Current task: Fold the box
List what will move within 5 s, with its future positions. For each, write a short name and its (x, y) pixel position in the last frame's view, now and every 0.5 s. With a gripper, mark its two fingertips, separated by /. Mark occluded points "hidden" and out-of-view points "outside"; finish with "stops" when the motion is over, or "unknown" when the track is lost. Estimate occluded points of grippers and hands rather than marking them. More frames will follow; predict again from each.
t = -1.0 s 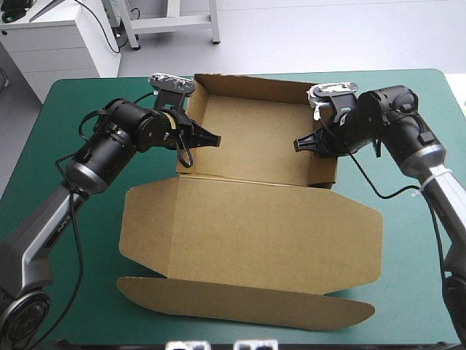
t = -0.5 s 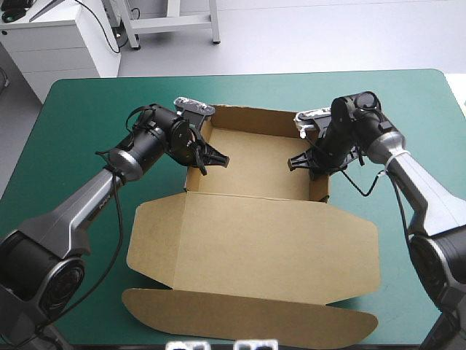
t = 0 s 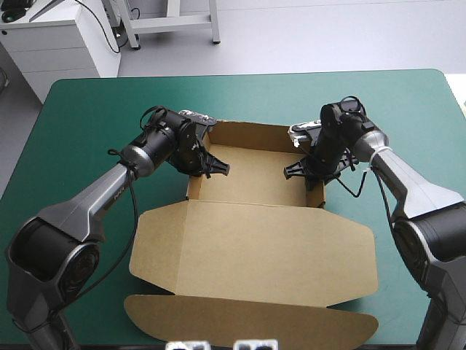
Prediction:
brown cardboard box: (253, 239) (255, 241) (256, 243) (256, 243) (256, 243) (256, 243) (303, 236) (365, 210) (401, 202) (413, 198) (417, 196)
left gripper: (193, 171)/(199, 173) (194, 173)/(201, 175) (183, 177)/(217, 187) (143, 158)/(183, 167) (85, 171)/(122, 176) (55, 250)/(90, 252) (58, 268)/(91, 271) stops
right gripper: (310, 187)/(318, 187) (311, 188)/(319, 188) (299, 186)/(334, 178) (298, 176)/(340, 168) (297, 172)/(340, 165) (303, 178)/(327, 175) (327, 152)/(336, 150) (411, 135)/(418, 135) outside outside outside

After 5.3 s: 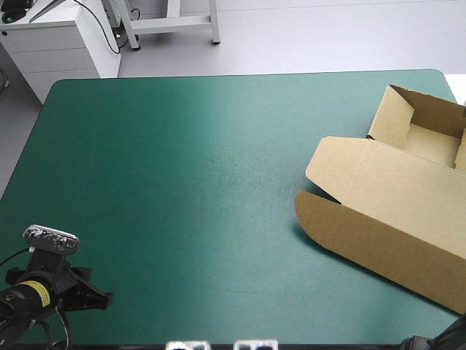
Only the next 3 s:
left gripper: (58, 269)/(91, 273) (59, 266)/(92, 270) (62, 257)/(96, 260) (72, 250)/(108, 254) (92, 260)/(127, 268) (93, 276)/(127, 285) (93, 276)/(127, 285)
right gripper: outside (432, 131)/(451, 135) (378, 150)/(417, 149) (371, 207)/(410, 202) (381, 268)/(420, 262) (377, 283)/(415, 276) (376, 283)/(415, 276)

